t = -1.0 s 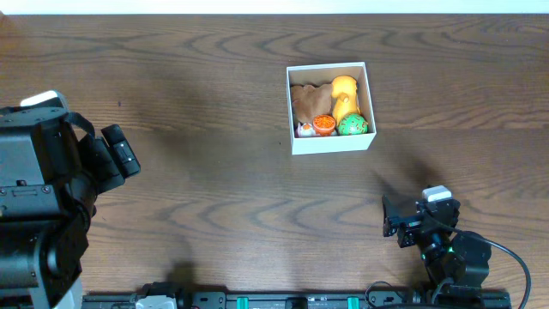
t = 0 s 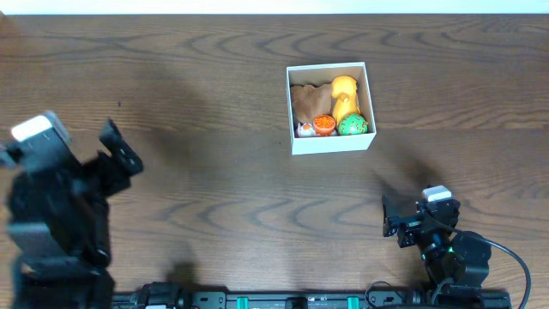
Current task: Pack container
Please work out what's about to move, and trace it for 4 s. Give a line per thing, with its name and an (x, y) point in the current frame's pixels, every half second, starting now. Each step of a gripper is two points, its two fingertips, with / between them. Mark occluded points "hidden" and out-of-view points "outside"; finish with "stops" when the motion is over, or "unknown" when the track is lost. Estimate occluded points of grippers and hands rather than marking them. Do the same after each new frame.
robot's left gripper: (57, 152)/(114, 126) (126, 185)/(169, 171) (132, 191)/(174, 178) stops

